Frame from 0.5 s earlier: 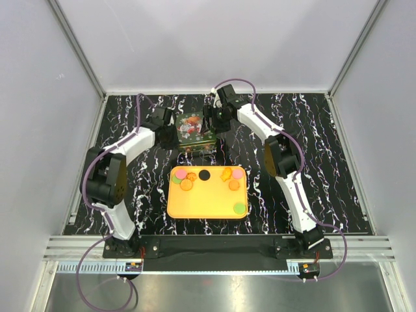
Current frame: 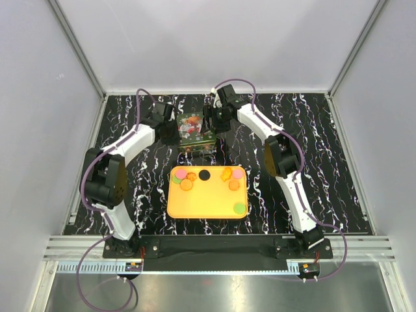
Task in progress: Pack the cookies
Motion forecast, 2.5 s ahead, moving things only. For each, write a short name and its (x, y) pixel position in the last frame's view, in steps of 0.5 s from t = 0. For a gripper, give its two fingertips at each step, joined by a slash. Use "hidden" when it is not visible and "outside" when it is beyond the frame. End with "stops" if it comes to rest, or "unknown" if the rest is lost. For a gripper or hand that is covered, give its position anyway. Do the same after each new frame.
robot's left gripper: (179, 142)/(179, 142) (180, 139)/(180, 139) (179, 139)/(179, 139) (167, 120)/(184, 116) (156, 137)/(177, 135) (156, 146)/(177, 145)
robot's right gripper: (202, 133)/(215, 134) (202, 134)/(215, 134) (202, 134)/(215, 134) (213, 127)/(230, 128) (236, 119)/(255, 121) (249, 135)/(269, 138)

